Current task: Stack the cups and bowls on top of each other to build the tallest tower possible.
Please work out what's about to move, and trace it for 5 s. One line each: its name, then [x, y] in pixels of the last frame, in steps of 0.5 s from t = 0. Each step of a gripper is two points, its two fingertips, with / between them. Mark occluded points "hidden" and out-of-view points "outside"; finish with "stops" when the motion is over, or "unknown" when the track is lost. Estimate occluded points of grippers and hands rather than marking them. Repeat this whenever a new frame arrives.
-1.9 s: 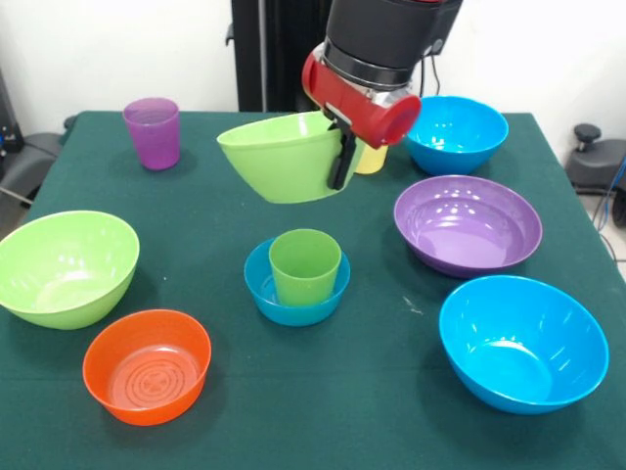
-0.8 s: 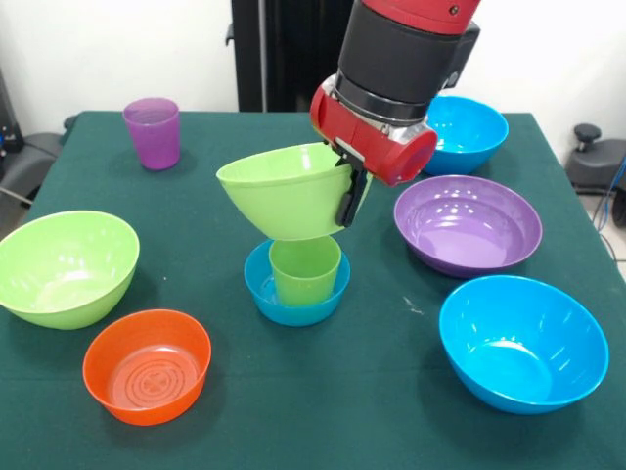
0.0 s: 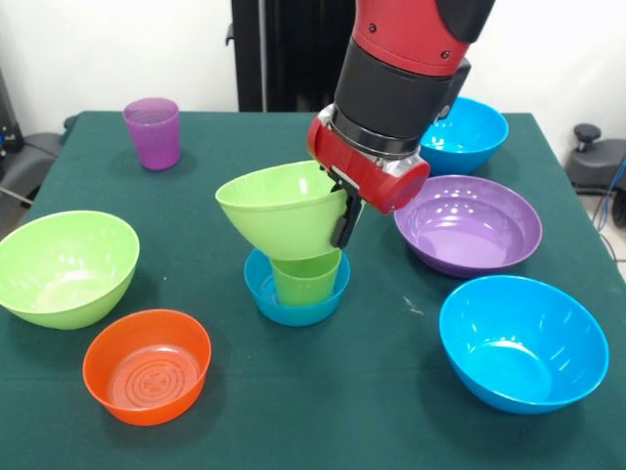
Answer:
light green bowl: [290, 209] [289, 213] [283, 219] [278, 223] [277, 224] [278, 224] [280, 219] [288, 205] [284, 204] stops
gripper: [330, 242]/[330, 242] [329, 246]/[329, 246] [324, 253]/[324, 253] [322, 261]/[322, 261] [323, 263]/[323, 263] [323, 263]/[323, 263] [324, 260]/[324, 260] [329, 248]/[329, 248] [328, 246]/[328, 246] [322, 250]/[322, 250] [321, 250]/[321, 250]

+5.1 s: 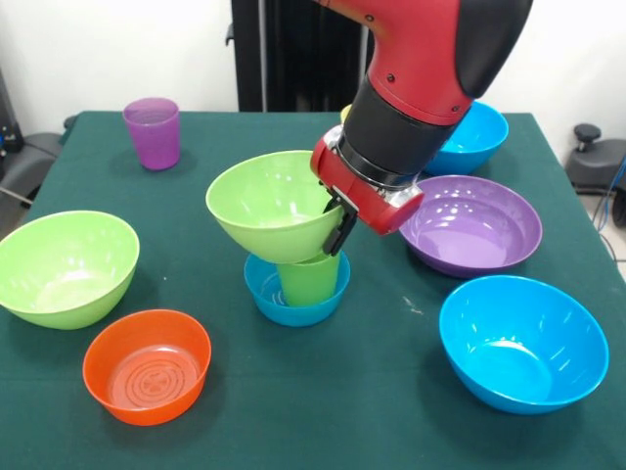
light green bowl: [280, 205] [284, 205] [291, 205] [291, 208] [283, 211] [285, 211] [301, 199] [308, 194] [306, 195] [305, 200] [303, 208]
gripper: [322, 250]/[322, 250] [325, 249]/[325, 249] [330, 247]/[330, 247] [332, 253]/[332, 253] [324, 257]/[324, 257] [323, 258]/[323, 258] [335, 247]/[335, 247] [346, 239]/[346, 239] [344, 240]/[344, 240] [341, 243]/[341, 243] [341, 256]/[341, 256]

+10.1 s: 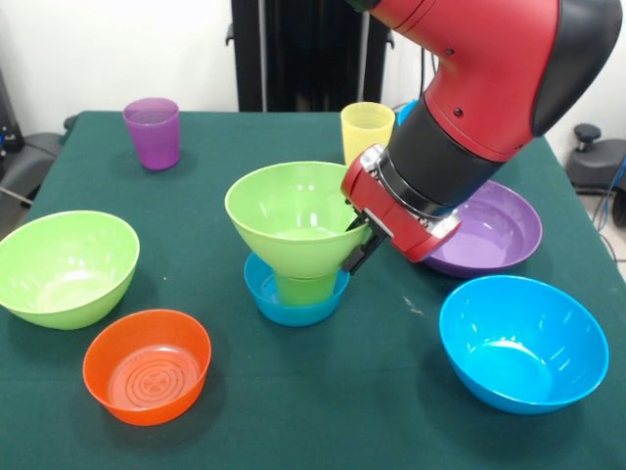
gripper: [339, 269]/[339, 269] [339, 269]/[339, 269] [339, 269]/[339, 269] [339, 269]/[339, 269] [343, 277]/[328, 262] [343, 284]/[314, 254] [340, 284]/[311, 254] [347, 283]/[317, 252] [357, 279]/[326, 248] [367, 276]/[334, 245] [401, 264]/[364, 233]

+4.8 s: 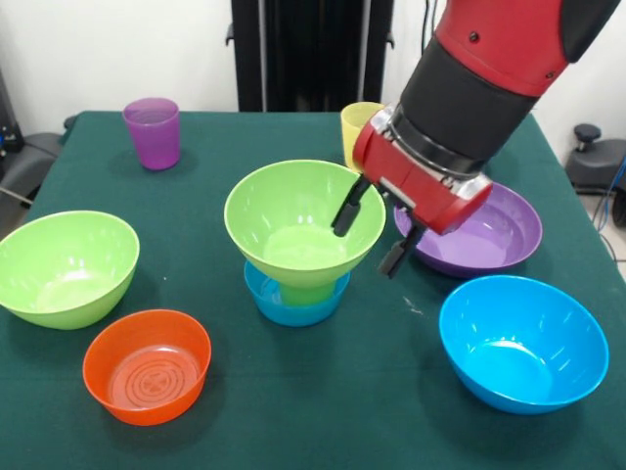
gripper: [376, 273]/[341, 242] [426, 240]/[386, 210] [483, 148]/[432, 123] [470, 81]/[421, 61] [401, 69]/[363, 50] [331, 72]/[302, 54] [285, 94]/[260, 76] [285, 110]/[258, 92] [262, 121]/[236, 103] [243, 128]/[219, 110] [250, 127]/[226, 110]

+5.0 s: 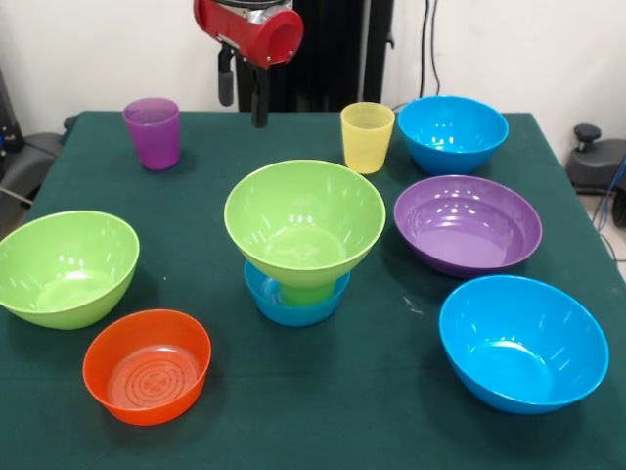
gripper: [255, 126]/[231, 110] [266, 122]/[241, 106] [268, 123]/[243, 107] [271, 122]/[246, 106] [275, 120]/[249, 105] [283, 116]/[256, 101] [277, 115]/[250, 100] [222, 106]/[198, 90] [176, 105]/[155, 88] [173, 110]/[150, 93] [168, 118]/[145, 102]

